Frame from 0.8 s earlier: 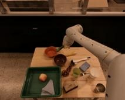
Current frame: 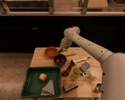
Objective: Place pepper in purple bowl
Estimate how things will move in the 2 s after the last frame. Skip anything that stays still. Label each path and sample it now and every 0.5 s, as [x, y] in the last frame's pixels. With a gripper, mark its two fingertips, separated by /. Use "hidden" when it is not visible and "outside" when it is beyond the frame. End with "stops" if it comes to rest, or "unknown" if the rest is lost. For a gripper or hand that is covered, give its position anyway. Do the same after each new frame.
green pepper: [58, 53] [59, 55] [59, 56] [60, 57] [61, 59]
robot's right gripper: [61, 50]/[61, 49] [61, 52]/[60, 51] [61, 53]/[60, 52] [64, 56]/[57, 51] [66, 58]/[56, 51]

